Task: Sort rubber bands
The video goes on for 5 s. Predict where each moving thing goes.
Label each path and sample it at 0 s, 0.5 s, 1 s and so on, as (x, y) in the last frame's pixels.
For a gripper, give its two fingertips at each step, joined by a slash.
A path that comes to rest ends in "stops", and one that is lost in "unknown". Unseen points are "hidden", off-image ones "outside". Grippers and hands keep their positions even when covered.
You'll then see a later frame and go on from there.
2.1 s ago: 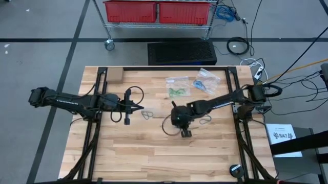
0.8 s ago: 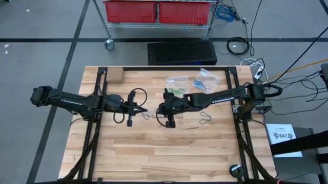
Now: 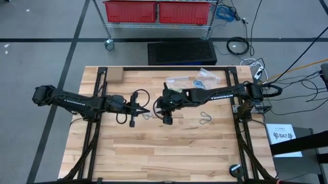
robot's right gripper: (157, 112)/(157, 108) (157, 111)/(158, 105) (165, 108)/(165, 107) (163, 110)/(163, 110) (164, 106)/(164, 106) (162, 113)/(162, 113) (185, 114)/(185, 114) (204, 125)/(204, 124) (206, 123)/(209, 114) (205, 120)/(208, 112) (203, 120)/(204, 119)

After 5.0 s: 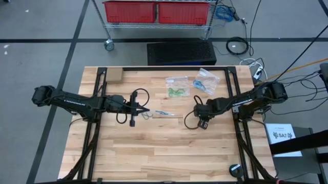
clear zip bag: (162, 113) (162, 113) (162, 113) (162, 113) (162, 113) (162, 111) (158, 101) (154, 92) stops
blue-grey rubber band: (162, 112) (162, 112) (162, 112) hidden hidden (163, 111) (161, 102) (159, 93) stops
blue-grey rubber band: hidden hidden (159, 111) (156, 111) hidden (162, 111) (160, 102) (158, 93) stops
robot's left gripper: (150, 110)/(150, 110) (150, 110)/(150, 110) (150, 110)/(150, 110) (149, 110)/(149, 110) (150, 110)/(150, 110) (150, 108)/(150, 108) (146, 98)/(146, 98) (141, 90)/(141, 90) stops
robot's right gripper: (203, 120)/(204, 119) (187, 126)/(187, 126) (163, 113)/(163, 113) (159, 111)/(159, 111) (160, 115)/(160, 112) (165, 110)/(166, 103) (171, 118)/(172, 112) (147, 120)/(149, 113) (144, 117)/(148, 109) (148, 114)/(149, 113) (148, 119)/(148, 119)

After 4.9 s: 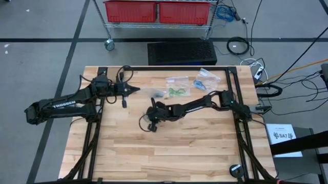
clear zip bag: (153, 93) (154, 96) (157, 100) (159, 102) stops
blue-grey rubber band: (158, 94) hidden (162, 105) (162, 105) (162, 105) (162, 105) (161, 106) hidden hidden (159, 107) hidden
blue-grey rubber band: (158, 94) hidden (161, 104) (161, 104) (161, 104) (161, 104) (161, 105) hidden hidden (159, 107) hidden
grey rubber band: (147, 117) (150, 112) (155, 103) (157, 99) (158, 99) (160, 99) (159, 102) (156, 100) hidden (156, 106) hidden
robot's left gripper: (140, 89)/(140, 89) (140, 92)/(140, 92) (144, 99)/(144, 99) stops
robot's right gripper: (148, 117)/(148, 117) (147, 115)/(147, 115) (156, 96)/(156, 96) (161, 96)/(161, 96) (163, 94)/(163, 94) (164, 96)/(164, 96) (161, 101)/(161, 101) (158, 101)/(158, 101) (155, 103)/(155, 103) (155, 108)/(156, 103) (160, 109)/(161, 103)

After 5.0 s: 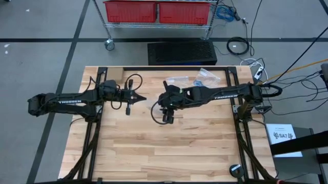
clear zip bag: (159, 103) (158, 104) (160, 116) (161, 123) (159, 122) (157, 121) (154, 120) (154, 126) (157, 138) (157, 141) (159, 135)
blue-grey rubber band: hidden (158, 106) (160, 112) (161, 115) (159, 113) (155, 113) (151, 113) (149, 119) (152, 130) (153, 133) (154, 130)
blue-grey rubber band: hidden (159, 106) (161, 113) (162, 116) (160, 114) (157, 113) (153, 113) (151, 118) (153, 129) (154, 132) (155, 129)
grey rubber band: hidden (155, 105) (156, 112) (157, 116) (156, 114) (152, 115) (148, 115) (147, 122) (149, 134) (150, 136) (153, 134)
robot's left gripper: (146, 99)/(146, 99) (146, 100)/(146, 101) (149, 123)/(149, 123) (153, 128)/(152, 132) (153, 115)/(152, 117) (149, 134)/(149, 134) (153, 108)/(153, 108) (145, 113)/(145, 113) (149, 127)/(149, 128) (156, 119)/(156, 119) (157, 111)/(157, 111)
robot's right gripper: (160, 109)/(161, 103) (181, 113)/(181, 113) (179, 134)/(179, 134) (177, 132)/(177, 132) (176, 127)/(176, 127) (174, 108)/(174, 108) (167, 126)/(167, 126) (166, 120)/(166, 120) (174, 111)/(174, 111) (174, 135)/(174, 135) (164, 137)/(167, 135)

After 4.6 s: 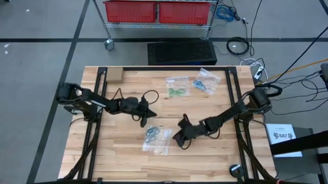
clear zip bag: (157, 141) (160, 134) (162, 127) (166, 117) (166, 114) (165, 114) (166, 113) (165, 109) (164, 108) stops
blue-grey rubber band: (153, 133) (155, 130) (157, 127) (160, 116) (160, 114) (160, 114) (161, 112) (162, 110) (161, 108) stops
blue-grey rubber band: (154, 132) (155, 128) (156, 125) (159, 115) (159, 113) (159, 113) (160, 111) (161, 109) stops
grey rubber band: (150, 136) (154, 133) (158, 130) (162, 119) (163, 116) (163, 117) (163, 114) (164, 112) (163, 109) stops
robot's left gripper: (156, 116)/(156, 116) (157, 110)/(157, 110) (156, 105)/(156, 105) (155, 105)/(155, 106) (160, 101)/(159, 105) (160, 103)/(159, 106) (160, 104)/(160, 104) stops
robot's right gripper: (173, 137)/(174, 136) (162, 136)/(165, 134) (165, 122)/(165, 122) (168, 107)/(168, 107) (168, 106)/(168, 106) (168, 106)/(168, 106) (165, 106)/(165, 104) (161, 106)/(162, 102) (163, 103)/(163, 103) (165, 102)/(165, 101) (162, 106)/(164, 101)

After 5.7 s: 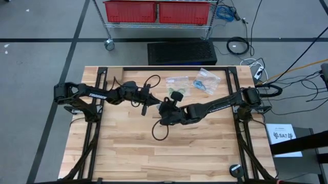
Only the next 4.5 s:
clear zip bag: (165, 107) (163, 107) (162, 107) (161, 107) (160, 107) (155, 105) (153, 102) stops
blue-grey rubber band: (161, 107) (159, 108) (158, 108) (157, 108) (155, 109) (151, 107) (150, 105) stops
blue-grey rubber band: (161, 107) (160, 107) (159, 107) (158, 108) (157, 109) (153, 107) (152, 105) stops
grey rubber band: (161, 108) (159, 108) (157, 108) (155, 109) (154, 109) (150, 107) (149, 105) stops
robot's left gripper: (161, 103)/(161, 103) (161, 103)/(161, 103) (160, 102)/(160, 102) (159, 102)/(159, 102) (158, 103)/(158, 103) (150, 103)/(150, 103) (145, 99)/(145, 99) (145, 97)/(146, 99) (144, 86)/(146, 91) (145, 100)/(145, 101)
robot's right gripper: (162, 103)/(163, 101) (165, 103)/(165, 103) (171, 104)/(171, 104) (177, 107)/(177, 106) (181, 106)/(181, 105) (189, 106)/(191, 102) stops

